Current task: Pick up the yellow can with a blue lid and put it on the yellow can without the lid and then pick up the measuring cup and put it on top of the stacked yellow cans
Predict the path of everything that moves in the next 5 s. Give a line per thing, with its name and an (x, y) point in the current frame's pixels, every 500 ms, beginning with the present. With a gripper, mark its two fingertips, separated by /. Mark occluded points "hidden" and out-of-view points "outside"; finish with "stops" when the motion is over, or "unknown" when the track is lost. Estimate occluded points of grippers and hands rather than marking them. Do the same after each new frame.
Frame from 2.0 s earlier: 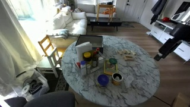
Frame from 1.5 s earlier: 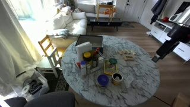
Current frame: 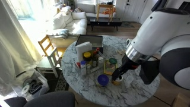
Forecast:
gripper: (124, 72)/(114, 79) (117, 79)/(108, 87) (111, 79)/(102, 86) (108, 77)/(100, 84) stops

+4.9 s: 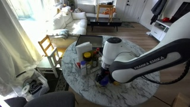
gripper: (108, 77)/(99, 82) (108, 77)/(99, 82) (108, 78)/(99, 83) (108, 78)/(99, 84) (108, 78)/(99, 83) (108, 78)/(99, 83) (109, 78)/(100, 83) (109, 79)/(100, 84) (109, 79)/(100, 84) (109, 80)/(100, 84) (109, 81)/(100, 84)

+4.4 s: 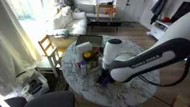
yellow can with blue lid: (103, 81) (103, 81) (103, 81) (103, 81) (102, 81) (102, 81) (102, 81) (102, 81) (102, 81) (101, 81) (99, 79)
gripper: (109, 79)/(100, 84) (109, 81)/(100, 84) (108, 84)/(103, 86) (109, 83)/(104, 86) (113, 81)/(104, 86) (111, 79)/(103, 83) (109, 80)/(101, 85) (110, 80)/(101, 86) (108, 80)/(100, 86) (107, 79)/(99, 85) (103, 78)/(95, 82)

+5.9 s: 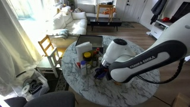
yellow can with blue lid: (100, 74) (111, 68) (120, 69) (121, 73) (121, 73) stops
gripper: (104, 75)/(95, 78) (115, 67)/(107, 71) (125, 68)/(117, 73) (126, 71)/(118, 75) (125, 72)/(117, 76) (124, 72)/(116, 75) (125, 72)/(117, 76) (126, 73)/(118, 76) (125, 74)/(117, 78) (126, 75)/(118, 79) (131, 80)/(123, 84)

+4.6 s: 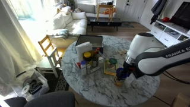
translucent measuring cup: (129, 81) (129, 81) (129, 81) (129, 81) (129, 80) (129, 79) (129, 78) (133, 73) (133, 69) (128, 71) (123, 71)
gripper: (127, 76)/(119, 80) (132, 79)/(124, 84) (138, 75)/(130, 79) (141, 75)/(132, 78) (140, 76)/(131, 78) (136, 77)/(130, 78) (131, 78)/(131, 78) (136, 71)/(136, 71) (137, 65)/(137, 65) (130, 69)/(130, 69) (125, 68)/(125, 69)

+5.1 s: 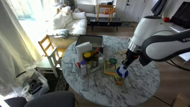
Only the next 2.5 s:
gripper: (125, 68)/(125, 68) (126, 67)/(124, 68) (128, 63)/(121, 66) (130, 62)/(122, 66) (134, 57)/(125, 60) (142, 52)/(133, 55)

